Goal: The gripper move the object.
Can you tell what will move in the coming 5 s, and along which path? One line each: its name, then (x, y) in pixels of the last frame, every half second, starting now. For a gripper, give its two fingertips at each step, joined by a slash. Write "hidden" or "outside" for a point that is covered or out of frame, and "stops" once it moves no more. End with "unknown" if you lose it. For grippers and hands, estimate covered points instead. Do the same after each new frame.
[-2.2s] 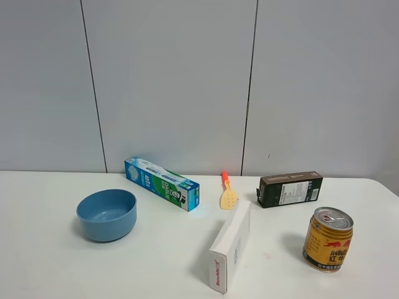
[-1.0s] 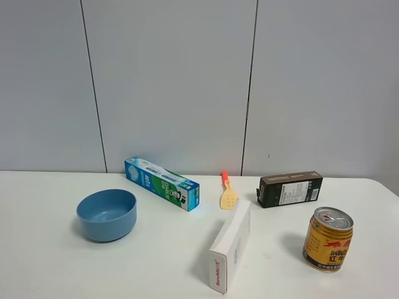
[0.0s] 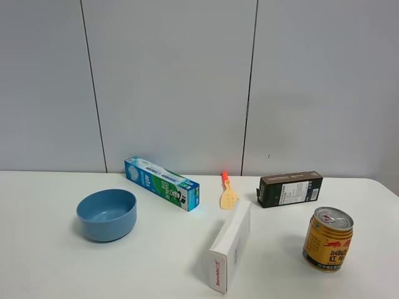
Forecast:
black robot gripper: outside outside (361, 164)/(398, 180) (339, 174)/(391, 189) (314, 184)/(365, 188) (316, 191)/(366, 191) (311, 205)/(363, 204) (304, 215)/(358, 215) (299, 221)/(358, 222) (299, 238)/(357, 238) (307, 244)/(352, 244)

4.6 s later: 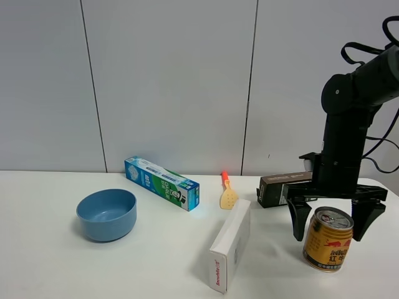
gold Red Bull can: (328, 239) (327, 240) (328, 237) (242, 196) (157, 154) (139, 177) (152, 192) (165, 205) (169, 214) (172, 221) (178, 222)
black robot gripper: (299, 240)/(357, 240) (309, 245)/(351, 245) (312, 242)/(353, 241) (225, 204)/(268, 200) (138, 165)/(183, 159) (122, 190)/(163, 178) (136, 205)/(174, 192) (150, 219)/(185, 204) (154, 228)/(189, 213) (158, 235)/(192, 218) (164, 237)/(198, 218)

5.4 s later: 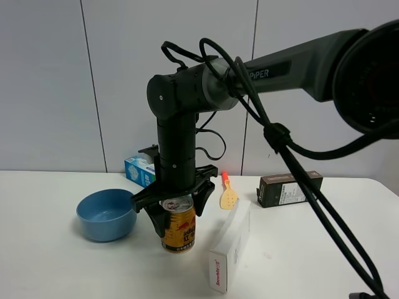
black robot gripper: (161, 237)/(199, 216) (159, 236)/(199, 215) (150, 216)/(198, 195) (144, 154)/(201, 143) (144, 51)/(210, 58) outside outside outside outside outside outside

